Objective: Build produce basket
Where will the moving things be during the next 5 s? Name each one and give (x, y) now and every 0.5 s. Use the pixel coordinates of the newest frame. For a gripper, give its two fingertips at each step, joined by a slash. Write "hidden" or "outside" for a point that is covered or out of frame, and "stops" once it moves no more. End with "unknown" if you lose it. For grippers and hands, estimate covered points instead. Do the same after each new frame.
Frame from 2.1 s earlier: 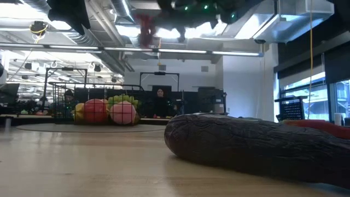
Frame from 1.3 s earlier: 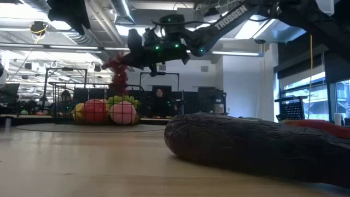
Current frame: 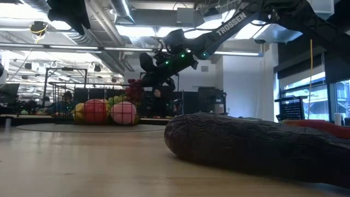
robot's left gripper: (86, 33)/(90, 27) (85, 33)/(90, 28) (66, 35)/(68, 26) (56, 28)/(50, 14) (56, 25)/(49, 10) stops
robot's right gripper: (139, 84)/(141, 85) (138, 81)/(142, 84) (138, 47)/(141, 49) (158, 23)/(159, 27) (202, 16)/(202, 21) (216, 23)/(220, 29) (207, 59)/(216, 63) (197, 101)/(206, 105) (198, 110)/(207, 113) (202, 117)/(211, 120) (204, 122)/(214, 125)

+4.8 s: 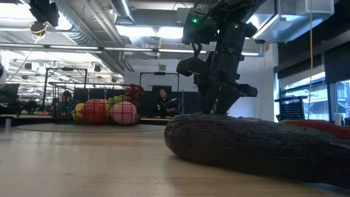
orange carrot: hidden hidden (192, 113) (177, 85) (162, 58) (149, 36) (149, 36) (149, 36) (149, 36) (147, 40) (135, 53)
robot's left gripper: (58, 24)/(51, 9) (58, 24)/(51, 9) (59, 25)/(53, 10) (85, 12)/outside (119, 14)/(119, 4) (136, 22)/(138, 14) (136, 24)/(138, 17) (138, 33)/(140, 28) (141, 28)/(141, 25) (138, 29)/(138, 29) (125, 37)/(125, 36)
robot's right gripper: (205, 118)/(214, 121) (206, 135)/(216, 136) (192, 119)/(194, 119) (159, 64)/(160, 64) (150, 41)/(151, 40) (148, 38)/(149, 38) (148, 39)/(149, 38) (148, 38)/(149, 38) (148, 39)/(149, 38) (144, 38)/(147, 38) (151, 27)/(155, 25)

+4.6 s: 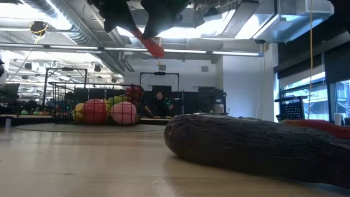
orange carrot: (147, 41) (132, 56) (118, 71) (103, 86) (106, 101) (105, 102) (106, 103) (102, 103) stops
robot's left gripper: (137, 31)/(137, 31) (117, 40)/(117, 40) (98, 56)/(98, 56) (102, 71)/(102, 71) (105, 85)/(106, 85) (104, 88)/(105, 89) (105, 88)/(106, 89) (105, 83)/(106, 83) (104, 59)/(107, 58) (87, 28)/(86, 22) (30, 12)/(23, 0)
robot's right gripper: (143, 38)/(148, 38) (150, 24)/(155, 21) (149, 14)/(154, 12) (149, 14)/(154, 12) (149, 14)/(154, 12) (149, 14)/(154, 12) (149, 14)/(154, 12) (152, 14)/(157, 11) (166, 4)/(171, 3) outside/(201, 2) outside/(217, 4)

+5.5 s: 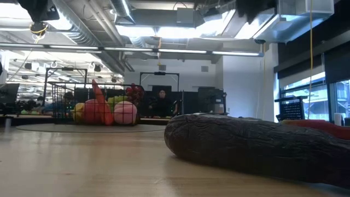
red chili pepper: (320, 130) (320, 130) (320, 130) (324, 130) (325, 130) (325, 130) (326, 130) (326, 130) (332, 130) (338, 131) (338, 131)
robot's left gripper: (36, 17)/(30, 7) (43, 21)/(37, 12) (45, 21)/(40, 12) (53, 16)/(49, 7) (53, 16)/(49, 7) (55, 18)/(51, 8) stops
robot's right gripper: (241, 15)/(248, 23) (276, 73)/(280, 73) (274, 110)/(277, 109) (282, 125)/(284, 123) (282, 127)/(284, 126) (281, 127)/(283, 126) (280, 127)/(282, 126) (283, 133)/(284, 132) (281, 133)/(281, 133) (249, 111)/(249, 111) (274, 98)/(275, 99)

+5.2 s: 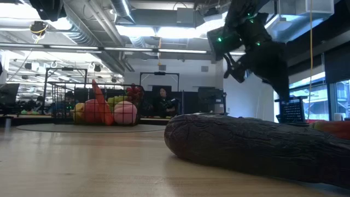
red chili pepper: (338, 131) (339, 131) (342, 131) (333, 128) (306, 118) (242, 81) (180, 42) (151, 17) (139, 7) (135, 4) (136, 4)
robot's left gripper: (56, 18)/(51, 9) (57, 19)/(53, 10) (57, 19)/(54, 10) (58, 19)/(54, 10) (58, 18)/(54, 9) (71, 14)/(67, 5) (76, 16)/(72, 9) (110, 5)/(109, 2) (121, 7)/(121, 5) (127, 7)/(127, 5) (130, 7)/(129, 3)
robot's right gripper: (287, 100)/(287, 102) (317, 124)/(316, 124) (327, 135)/(325, 134) (320, 136)/(320, 136) (280, 119)/(280, 119) (214, 65)/(214, 65) (172, 20)/(172, 20) outside outside stops

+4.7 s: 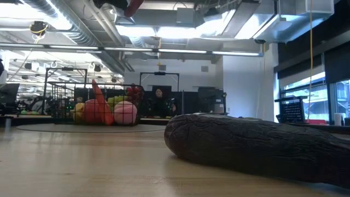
red chili pepper: (135, 4) (137, 4) (142, 3) (145, 3) (148, 4) (150, 4) (150, 3) (151, 3) (149, 4) (138, 7) (117, 18)
robot's left gripper: (128, 7)/(128, 4) (132, 11)/(131, 7) (139, 15)/(139, 12) (141, 16)/(141, 13) (144, 13)/(145, 9) (149, 16)/(149, 13) (151, 20)/(151, 17) (151, 18)/(151, 18) (149, 21)/(149, 21) (136, 24)/(136, 24) (114, 35)/(114, 35)

